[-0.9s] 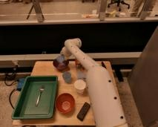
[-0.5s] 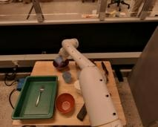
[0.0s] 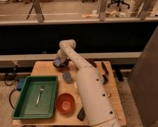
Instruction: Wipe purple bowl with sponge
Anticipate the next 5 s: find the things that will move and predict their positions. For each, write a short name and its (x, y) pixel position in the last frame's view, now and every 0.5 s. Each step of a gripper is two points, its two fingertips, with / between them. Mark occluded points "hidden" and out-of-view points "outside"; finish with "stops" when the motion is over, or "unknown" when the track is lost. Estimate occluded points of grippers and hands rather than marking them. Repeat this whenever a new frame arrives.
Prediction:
blue sponge: (57, 62) (59, 63) (61, 62) (60, 63) (58, 63) (58, 65) (59, 66) (61, 65) (61, 64) (59, 64) (58, 66)
robot's right gripper: (59, 60)/(58, 59) (60, 61)/(60, 60) (63, 60)/(62, 59) (63, 60)/(62, 59) (60, 61)/(60, 61) (59, 62)/(59, 62) (61, 64)/(60, 63) (63, 63)/(62, 62) (63, 61)/(63, 61) (61, 62)/(60, 62) (59, 64)/(58, 63)

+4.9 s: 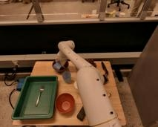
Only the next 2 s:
blue sponge: (58, 66) (59, 66) (61, 65) (59, 64) (57, 65)
robot's right gripper: (59, 64)/(58, 63) (60, 64)/(60, 64) (62, 63)/(61, 62) (60, 62)/(59, 62) (57, 64)/(57, 63)

